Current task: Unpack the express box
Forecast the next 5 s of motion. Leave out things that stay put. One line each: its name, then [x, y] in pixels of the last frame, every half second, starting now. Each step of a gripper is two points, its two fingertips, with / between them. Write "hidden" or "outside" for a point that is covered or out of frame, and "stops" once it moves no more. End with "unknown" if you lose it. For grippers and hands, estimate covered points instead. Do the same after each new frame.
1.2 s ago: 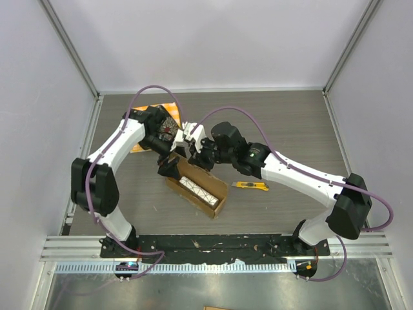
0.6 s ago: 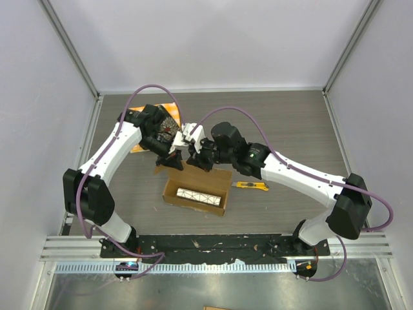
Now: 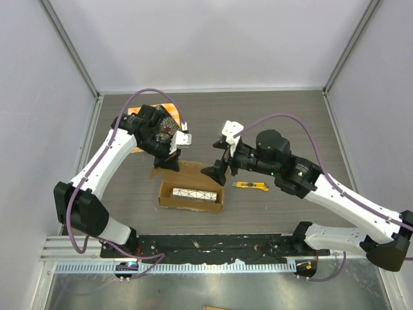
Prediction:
brown cardboard box: [192, 188] [193, 187] [194, 183] [193, 182] [192, 181] [192, 181] [195, 185] [198, 190] [192, 182] [192, 179] [195, 177]
white patterned carton: [194, 194] [196, 195] [196, 190] [196, 191] [196, 192] hidden hidden hidden hidden hidden [254, 169]
robot's left gripper: [179, 169]/[179, 170] [180, 170]/[180, 171] [180, 173]/[180, 173] [180, 175]/[180, 176] [180, 177]/[180, 177] [179, 176]/[179, 176] [180, 177]/[180, 177] [184, 178]/[184, 178] [180, 167]/[180, 168] stops
robot's right gripper: [201, 171]/[212, 146] [203, 197]/[212, 176] [195, 193]/[202, 176] [193, 197]/[199, 176] [190, 201]/[195, 180] [186, 199]/[189, 185] [189, 203]/[191, 189] [190, 195]/[193, 180] [207, 184]/[214, 169] [246, 164]/[259, 155] [245, 163]/[257, 157]

